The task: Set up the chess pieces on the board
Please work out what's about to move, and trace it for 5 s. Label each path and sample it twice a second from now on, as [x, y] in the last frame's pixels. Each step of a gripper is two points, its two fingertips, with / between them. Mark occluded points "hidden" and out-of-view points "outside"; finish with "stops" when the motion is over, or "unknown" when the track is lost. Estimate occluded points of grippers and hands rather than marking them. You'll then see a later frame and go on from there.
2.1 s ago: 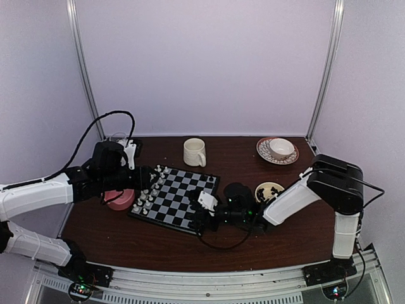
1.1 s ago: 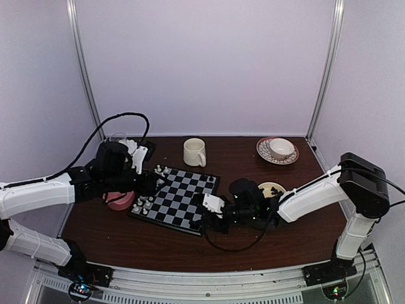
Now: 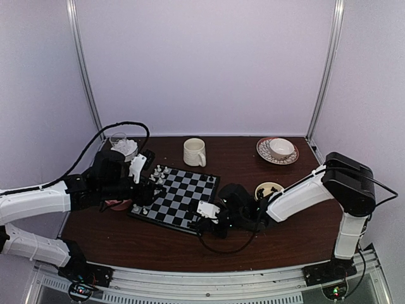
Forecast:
black chess pawn: [191, 223] [189, 224] [190, 220] [196, 215] [196, 215] [197, 216] [198, 215] [198, 215] [198, 216] [197, 212] [196, 208]
robot's left gripper: [155, 183]/[166, 191] [157, 185]/[168, 192] [165, 187]/[174, 196] [177, 202]/[184, 214] [188, 210]/[192, 220] [192, 214]/[194, 221] [191, 217]/[193, 224] [192, 218]/[194, 225] [193, 219]/[194, 222] [193, 216]/[194, 220] [191, 210]/[192, 214]
robot's right gripper: [197, 228]/[198, 224] [196, 227]/[196, 225] [196, 221]/[197, 218] [201, 219]/[201, 217] [200, 219]/[200, 217] [200, 220]/[201, 217] [201, 218]/[201, 216] [201, 218]/[201, 216] [201, 218]/[201, 216] [201, 220]/[204, 208] [201, 205]/[206, 190]

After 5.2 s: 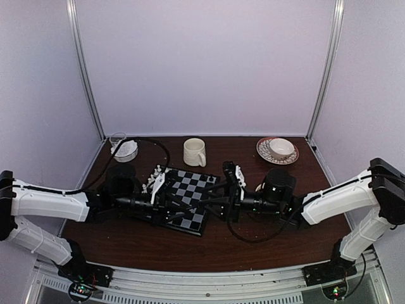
black chess pawn: [195, 205] [193, 205] [193, 206] [192, 209] [191, 202] [193, 196] [199, 198] [205, 196] [204, 198] stops
robot's left gripper: [190, 209]/[190, 213] [190, 207]/[190, 211] [191, 209]/[191, 213] [192, 211]/[191, 216] [184, 196]/[188, 215] [147, 176]/[165, 188] [136, 179]/[158, 189] [136, 179]/[157, 189] [139, 182]/[160, 192] [142, 184]/[162, 194] [142, 184]/[162, 195]
robot's right gripper: [199, 204]/[202, 192] [196, 210]/[197, 203] [196, 211]/[196, 206] [196, 210]/[196, 207] [196, 205]/[197, 203] [194, 199]/[195, 197] [199, 207]/[200, 205] [205, 186]/[206, 184] [207, 192]/[208, 190] [205, 194]/[207, 191] [202, 198]/[209, 189]

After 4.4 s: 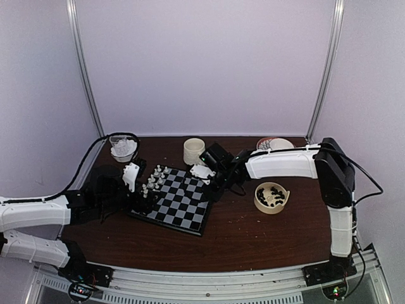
robot's right gripper: [206, 194]/[207, 192] [202, 198]/[209, 189] [201, 193]/[207, 186] [202, 193]/[207, 188] [203, 193]/[204, 192] [202, 196]/[203, 195] [201, 199]/[202, 198] [201, 206]/[206, 198] [212, 191]/[220, 181] [258, 175]/[271, 171] [267, 182]/[275, 182]

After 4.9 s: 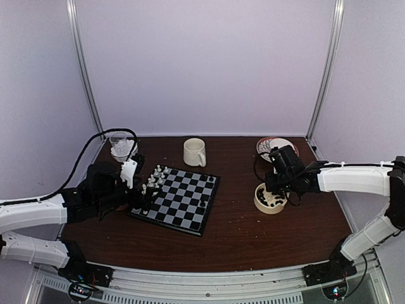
robot's right gripper: [268, 180]/[275, 180] [260, 191]/[268, 191] [259, 196]/[266, 195] [260, 195]/[266, 195] [265, 187]/[269, 187] [265, 186]/[271, 186] [263, 191]/[272, 191] [263, 193]/[272, 194] [262, 192]/[268, 193] [264, 187]/[269, 188] [254, 181]/[260, 181]

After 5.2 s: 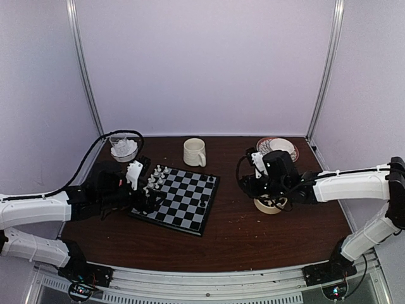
robot's left gripper: [147, 184]/[166, 195] [148, 183]/[167, 194] [150, 185]/[167, 193] [152, 191]/[165, 197] [155, 195]/[163, 200] [157, 196]/[164, 201] [156, 200]/[163, 204] [157, 202]/[163, 205] [159, 201]/[164, 204] [162, 203]/[163, 204] [170, 205]/[171, 206]
robot's right gripper: [240, 183]/[244, 181] [215, 185]/[220, 183] stops

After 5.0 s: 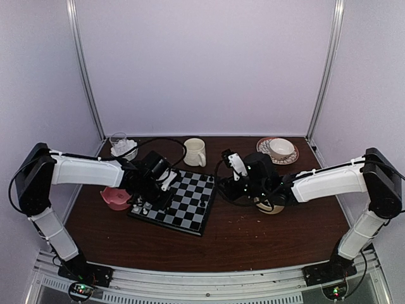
robot's left gripper: [170, 205]/[171, 206] [167, 203]/[173, 206] [156, 202]/[167, 208] [158, 207]/[169, 213] [160, 201]/[171, 209] [164, 203]/[174, 210] [159, 207]/[170, 214] [158, 208]/[169, 214] [155, 205]/[165, 212] [151, 207]/[161, 214] [156, 210]/[160, 213]

